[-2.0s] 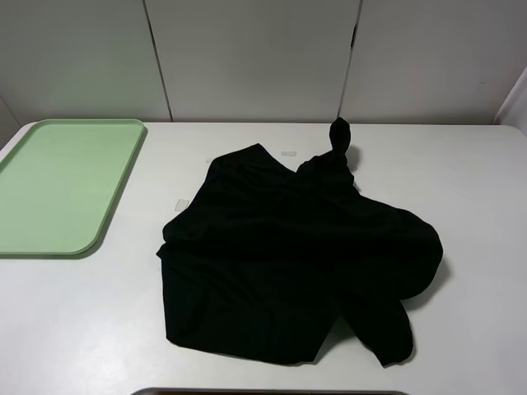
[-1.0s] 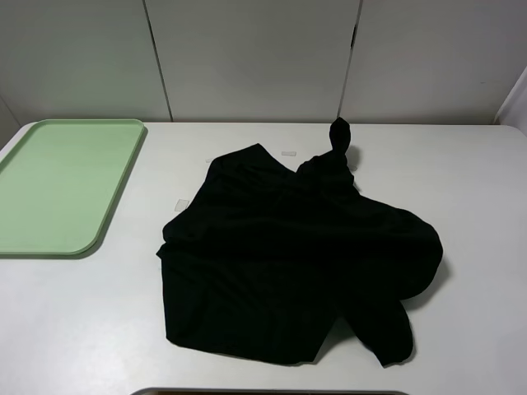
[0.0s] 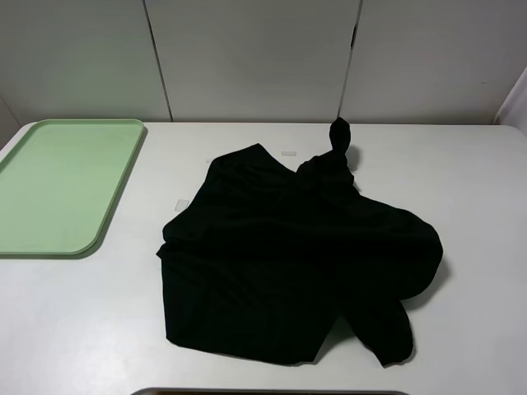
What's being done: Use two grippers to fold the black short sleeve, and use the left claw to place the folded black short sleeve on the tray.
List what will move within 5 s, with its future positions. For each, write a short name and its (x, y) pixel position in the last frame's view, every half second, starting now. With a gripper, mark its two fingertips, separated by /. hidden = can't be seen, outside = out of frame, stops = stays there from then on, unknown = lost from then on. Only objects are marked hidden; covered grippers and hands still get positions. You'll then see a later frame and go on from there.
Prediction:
left gripper: outside outside outside (48, 232)/(17, 187) (62, 240)/(39, 192) (63, 240)/(41, 192) (64, 239)/(41, 191) (65, 237)/(42, 189) (67, 235)/(43, 188) (80, 226)/(53, 179) (115, 212)/(87, 165)
right gripper: outside outside outside (436, 221)/(488, 167) (429, 243)/(420, 215) (421, 260)/(409, 229) (415, 265)/(403, 234) (415, 266)/(403, 236) (414, 268)/(403, 238) (414, 268)/(405, 244) (414, 266)/(408, 255)

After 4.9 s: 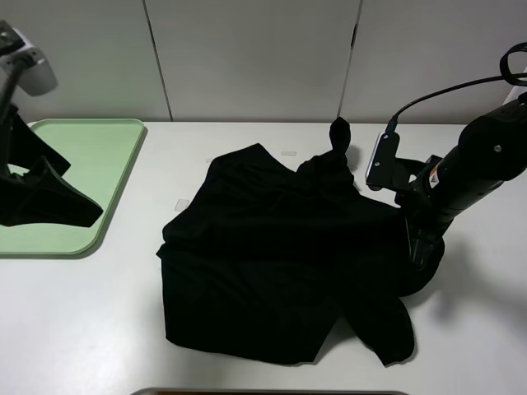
black short-sleeve shirt: (288, 255) (288, 255) (288, 255) (288, 255) (288, 255) (289, 255) (280, 220) (269, 181) (259, 146) (257, 164) (255, 183)
left gripper: (103, 211)/(71, 165) (154, 214)/(135, 165) (165, 238)/(154, 192) (175, 262)/(173, 219) (183, 268)/(184, 238) (186, 255)/(187, 247) outside outside outside outside (124, 160)/(126, 156)
right gripper: (414, 267)/(408, 253) (412, 263)/(409, 258) (412, 263)/(409, 258) (412, 263)/(409, 258) (411, 263)/(409, 258) (411, 263)/(408, 258) outside outside outside outside (377, 138)/(375, 133)

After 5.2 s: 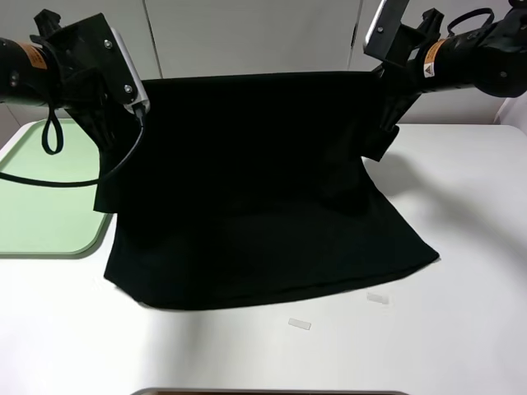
black short-sleeve shirt: (254, 193) (258, 205) (266, 224) (270, 229) stops
left gripper: (124, 160)/(126, 156) (81, 198)/(103, 162) (48, 263)/(84, 153) (27, 305)/(61, 176) (40, 277)/(67, 185) (45, 225)/(97, 190) outside outside outside outside outside
right gripper: (377, 138)/(375, 133) (386, 170)/(382, 165) (393, 216)/(389, 212) (412, 241)/(398, 227) (431, 228)/(410, 208) (446, 169)/(417, 145) (470, 127)/(431, 103) (479, 122)/(437, 97) (477, 127)/(435, 103) (459, 131)/(418, 113) (423, 149)/(387, 135)

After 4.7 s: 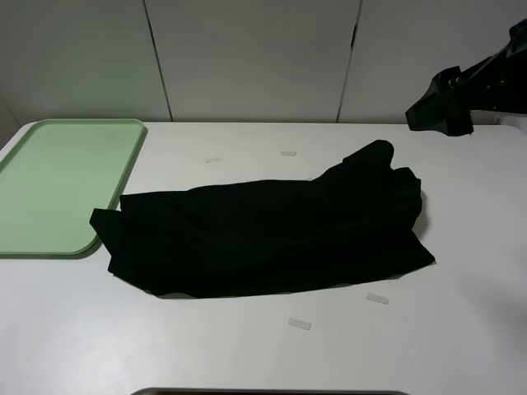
right gripper: (450, 134)/(408, 119) (402, 160)/(372, 147) (390, 164)/(362, 150) (388, 171)/(363, 155) (412, 183)/(391, 166) (418, 194)/(391, 168) (418, 196)/(390, 168) (422, 192)/(387, 164) (425, 203)/(385, 164) (427, 230)/(394, 189) (418, 207)/(399, 177)

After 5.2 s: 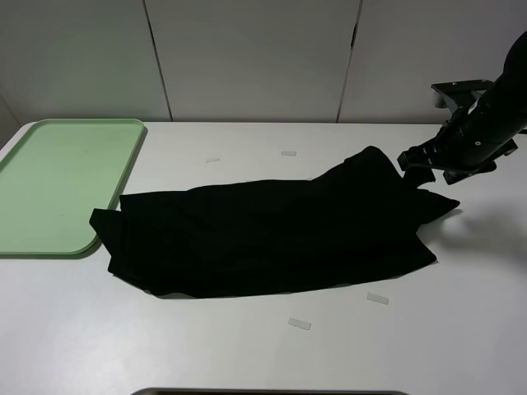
black short-sleeve shirt: (273, 230) (273, 230) (273, 230) (273, 230) (271, 231) (269, 233) (310, 227) (306, 228) (283, 230) (274, 230) (271, 231)
right gripper: (413, 186)/(399, 163) (418, 194)/(396, 168) (424, 203)/(393, 174) (425, 211)/(387, 179) (405, 216)/(367, 188) (400, 222)/(368, 197) (428, 215)/(395, 191) (404, 213)/(369, 192) (368, 215)/(326, 195) (344, 209)/(295, 183) (316, 193)/(283, 164)

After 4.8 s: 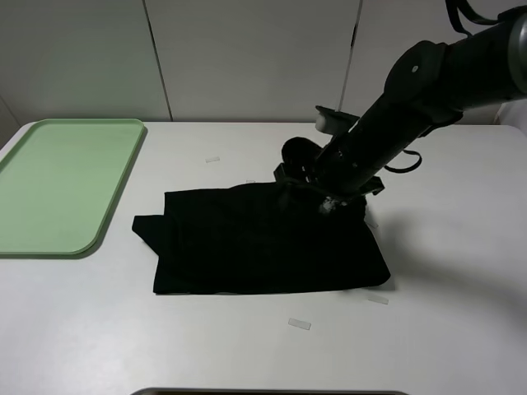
right gripper: (324, 211)/(280, 183) (308, 174)/(287, 145) (344, 175)/(328, 151) (350, 186)/(332, 167) (302, 197)/(279, 179) (281, 194)/(258, 174) (346, 89)/(313, 72) outside outside outside outside

